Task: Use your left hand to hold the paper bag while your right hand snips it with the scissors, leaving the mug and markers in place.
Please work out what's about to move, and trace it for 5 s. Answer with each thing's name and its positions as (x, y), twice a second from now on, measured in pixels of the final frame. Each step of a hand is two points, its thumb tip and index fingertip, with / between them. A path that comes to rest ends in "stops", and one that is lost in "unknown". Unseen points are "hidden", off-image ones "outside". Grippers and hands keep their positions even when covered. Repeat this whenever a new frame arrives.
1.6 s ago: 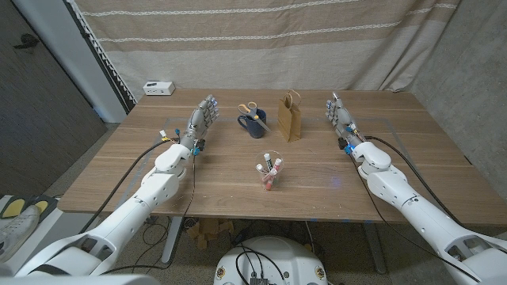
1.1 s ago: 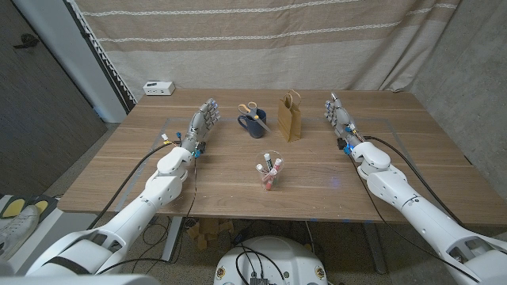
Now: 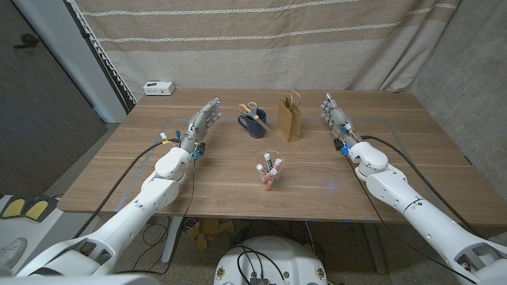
left robot hand: (217, 98) (220, 98) (223, 97) (226, 97) (231, 98) (235, 99) (239, 99) (242, 101) (246, 101) (249, 102) (252, 104)
right robot hand: (327, 93)/(323, 104) (329, 95)/(325, 104) (332, 96)/(328, 105) (334, 97)/(330, 105) (335, 96)/(331, 106) (337, 95)/(332, 105) (339, 94)/(334, 104) (340, 94)/(335, 104) (340, 94)/(336, 104) stops

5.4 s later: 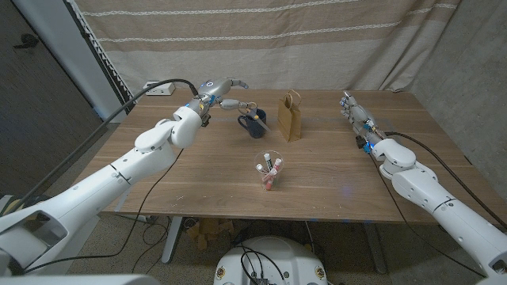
left robot hand: (253, 106) (254, 109) (255, 111) (256, 114) (256, 116) (258, 118) (259, 121) (260, 125) stops

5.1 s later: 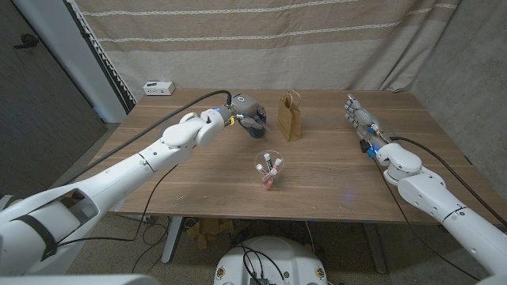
scissors with grey and orange handles: (253, 115) (254, 115) (255, 115) (255, 115) (255, 114) (254, 112) (252, 107) (252, 103) (253, 99) (255, 96) (256, 95)
left robot hand: (261, 127) (261, 126) (261, 125) (261, 124) (259, 124) (257, 121) (257, 116) (258, 111) (259, 107) (260, 104) (261, 102)

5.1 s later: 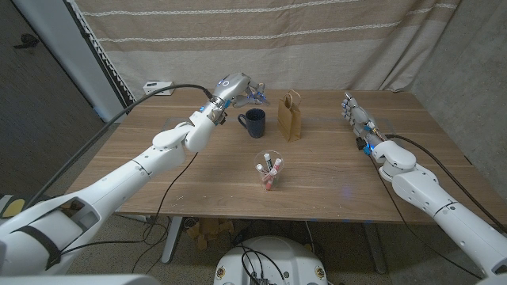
scissors with grey and orange handles: (257, 94) (259, 93) (263, 91) (265, 89) (267, 87) (267, 87) (268, 87) (268, 85) (268, 82) stops
left robot hand: (261, 101) (264, 100) (266, 98) (268, 97) (268, 94) (269, 92) (269, 90) (269, 87) (268, 84) (267, 82) (266, 79)

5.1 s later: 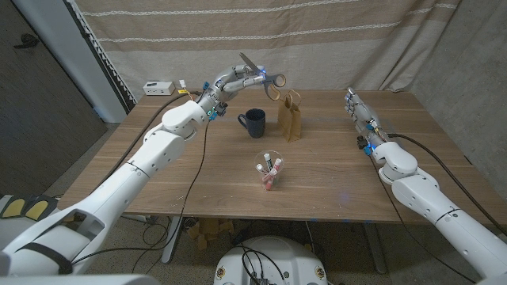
left robot hand: (266, 78) (264, 76) (262, 75) (261, 74) stops
right robot hand: (349, 89)/(345, 98) (347, 89)/(345, 98) (347, 89)/(344, 98) (345, 89)/(343, 97) (342, 91)/(343, 96) (336, 90)/(339, 91) (332, 89)/(335, 87) stops

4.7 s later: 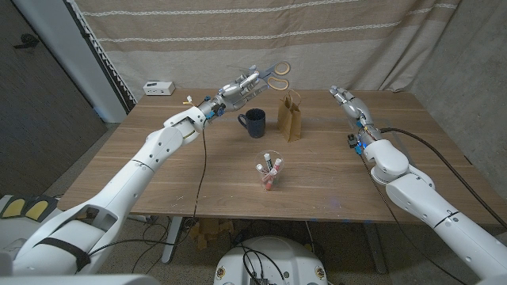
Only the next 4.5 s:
right robot hand: (330, 90)/(333, 87) (329, 90)/(331, 85) (322, 91)/(326, 85) (319, 91)/(324, 82) (316, 91)/(322, 81) (311, 91)/(317, 80) (306, 91)/(313, 78) (300, 90)/(307, 76) (294, 91)/(300, 75) (288, 92)/(295, 73)

